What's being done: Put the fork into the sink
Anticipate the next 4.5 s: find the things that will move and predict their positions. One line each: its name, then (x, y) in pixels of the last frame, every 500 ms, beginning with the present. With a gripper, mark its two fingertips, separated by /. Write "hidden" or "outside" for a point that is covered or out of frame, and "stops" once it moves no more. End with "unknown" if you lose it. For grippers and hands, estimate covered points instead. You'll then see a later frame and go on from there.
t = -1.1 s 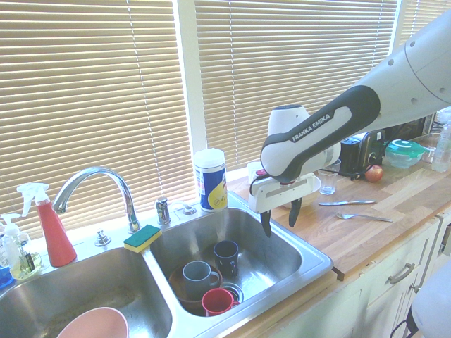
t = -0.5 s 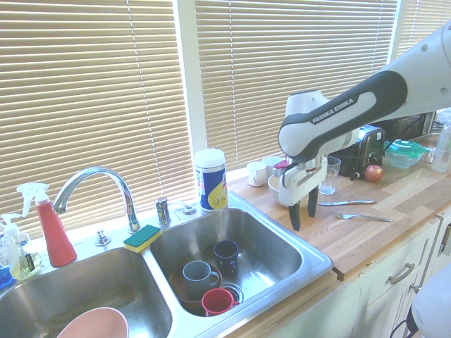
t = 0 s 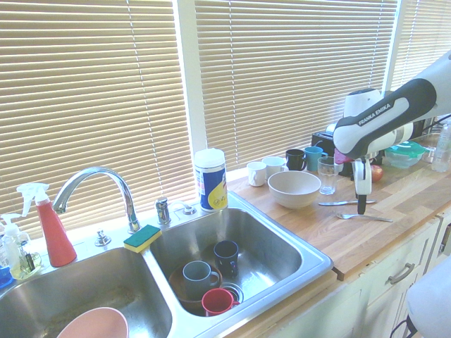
silver fork: (363, 217) (363, 217) (363, 217) (362, 217) (360, 213) (358, 205) (355, 198) (257, 229) (226, 249) (222, 266)
robot gripper: (361, 214)/(363, 204) (357, 221)/(359, 209) (359, 224)/(360, 212) (358, 224)/(360, 214) (355, 217)/(357, 210) (352, 208)/(354, 203) (348, 199)/(351, 196) (251, 227)/(255, 225) (223, 247)/(228, 245) (219, 264)/(223, 261)

